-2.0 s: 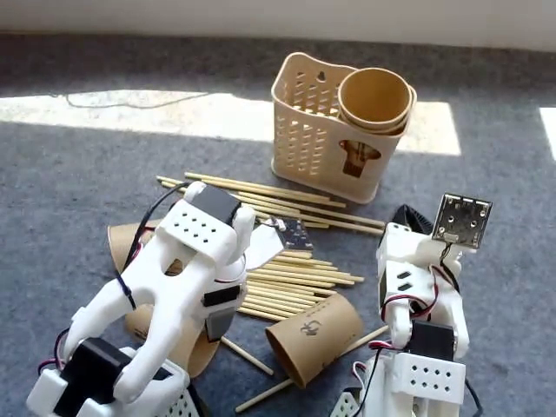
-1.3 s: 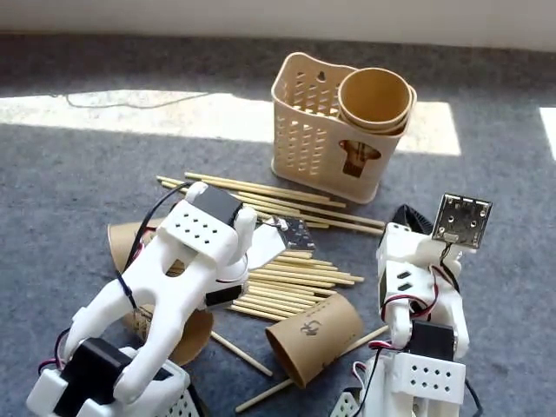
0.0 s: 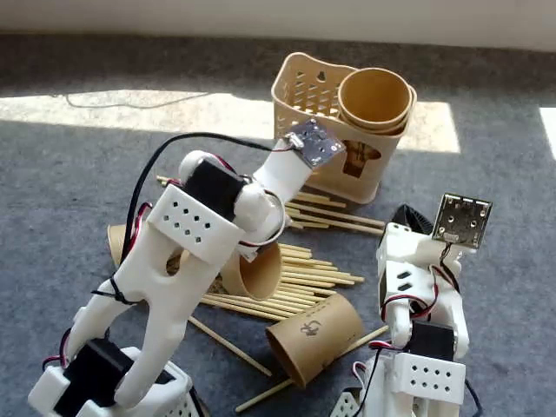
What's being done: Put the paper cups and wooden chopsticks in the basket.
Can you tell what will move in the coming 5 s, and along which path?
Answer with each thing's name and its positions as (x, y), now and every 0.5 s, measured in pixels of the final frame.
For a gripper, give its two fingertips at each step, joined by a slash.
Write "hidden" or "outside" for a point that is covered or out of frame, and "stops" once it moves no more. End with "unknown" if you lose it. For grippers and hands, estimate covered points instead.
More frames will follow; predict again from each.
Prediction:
brown paper cup: (244, 266) (267, 262) (255, 278) (247, 285) (242, 284) (223, 286) (196, 316) (183, 330) (178, 334) (178, 333) (177, 328)
left gripper: (253, 248)/(261, 250) (275, 241)/(284, 245) (260, 248)/(278, 259) (258, 265)/(280, 278) (252, 276)/(274, 292) (244, 270)/(257, 280) (248, 270)/(264, 281) (228, 297)/(251, 313) (198, 315)/(224, 330) (188, 320)/(204, 328) (190, 312)/(199, 316)

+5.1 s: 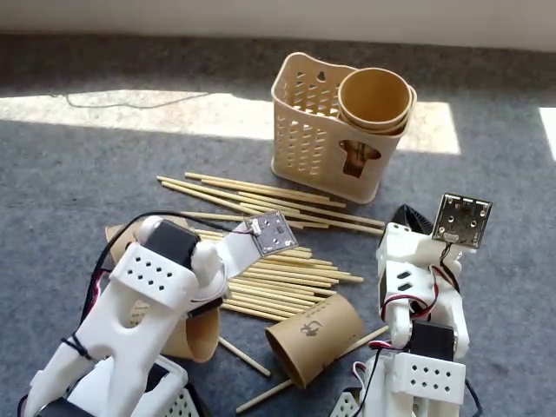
brown paper cup: (177, 327) (195, 287) (262, 217) (327, 157) (391, 97) (403, 86) (399, 90) (393, 91) (385, 92) (386, 92) (379, 97)
left gripper: (190, 309)/(199, 313) (207, 266)/(215, 269) (253, 184)/(261, 188) (309, 122)/(317, 124) (365, 59)/(374, 61) (380, 50)/(396, 56) (377, 58)/(401, 70) (367, 64)/(385, 76) (354, 69)/(370, 79) (352, 69)/(369, 77) (349, 80)/(377, 94)

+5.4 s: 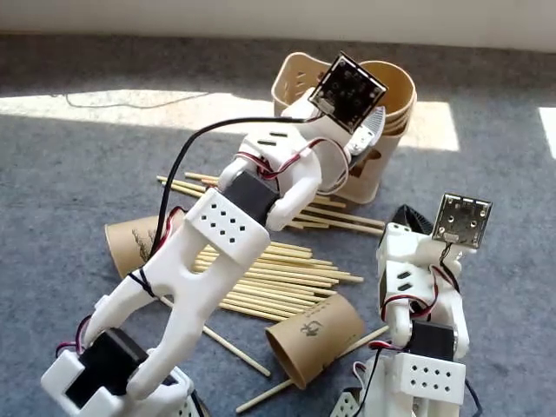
brown paper cup: (146, 248) (148, 247) (150, 247) (152, 247) (165, 239) (178, 232) (191, 225) (222, 222) (266, 225) stops
left gripper: (347, 89)/(384, 107) (265, 134)/(308, 145) (184, 180)/(233, 184) (103, 226)/(157, 222) (121, 230)/(168, 231) (140, 233)/(179, 239) (159, 237)/(189, 248) (187, 231)/(221, 240) (233, 231)/(267, 246) (245, 227)/(288, 245) (205, 230)/(256, 243)

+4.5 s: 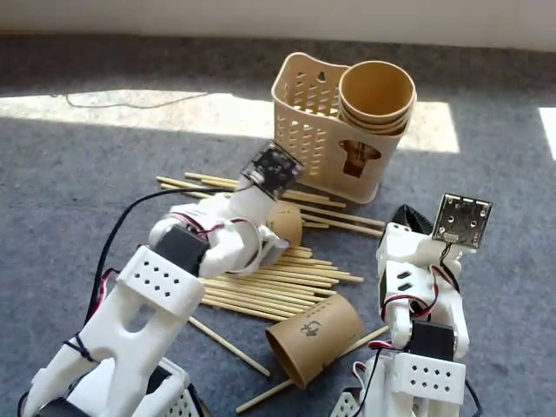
brown paper cup: (262, 226) (262, 226) (265, 228) (267, 224) (241, 193) (253, 137) (285, 95) (328, 82) (359, 75) (371, 72) (370, 69)
left gripper: (245, 227)/(288, 245) (205, 230)/(256, 243) (236, 236)/(269, 264) (246, 234)/(263, 248) (245, 207)/(260, 219) (249, 161)/(265, 173) (273, 126)/(290, 137) (324, 110)/(341, 122) (358, 100)/(375, 112) (378, 85)/(397, 96) (386, 65)/(414, 75)

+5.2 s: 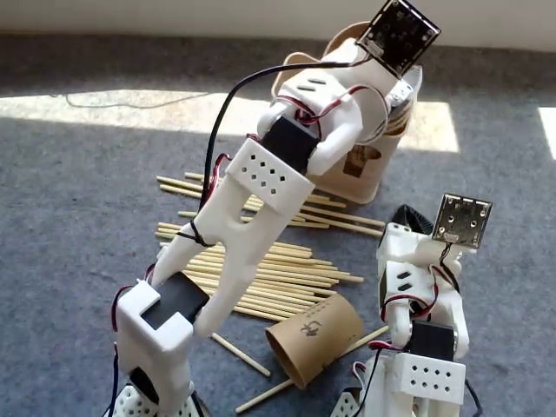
brown paper cup: (370, 68) (375, 90) stops
brown paper cup: (314, 338) (314, 338) (314, 338) (314, 338) (314, 338) (314, 338) (314, 338) (314, 338) (314, 338) (319, 331) (315, 305)
left gripper: (389, 56)/(420, 67) (385, 58)/(422, 74) (341, 121)/(373, 150) (303, 156)/(336, 182) (266, 192)/(300, 214) (249, 245)/(281, 273) (251, 292)/(274, 328) (267, 310)/(281, 348) (288, 310)/(293, 346) (291, 308)/(297, 326) (281, 289)/(287, 298)

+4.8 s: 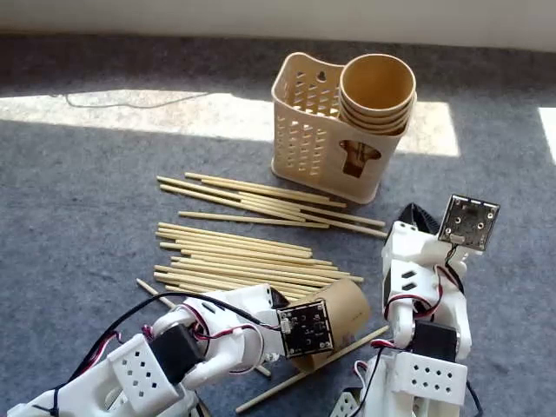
brown paper cup: (324, 324) (301, 276) (300, 228) (347, 151) (380, 99) (375, 85) (371, 85) (374, 84) (378, 84) (390, 81) (384, 84)
left gripper: (293, 306)/(299, 316) (262, 263)/(269, 272) (250, 222)/(259, 232) (294, 149)/(303, 159) (334, 103)/(344, 112) (336, 92)/(345, 100) (333, 88)/(343, 97) (338, 64)/(355, 72) (362, 38)/(399, 44) (370, 42)/(408, 54) (363, 51)/(400, 66)

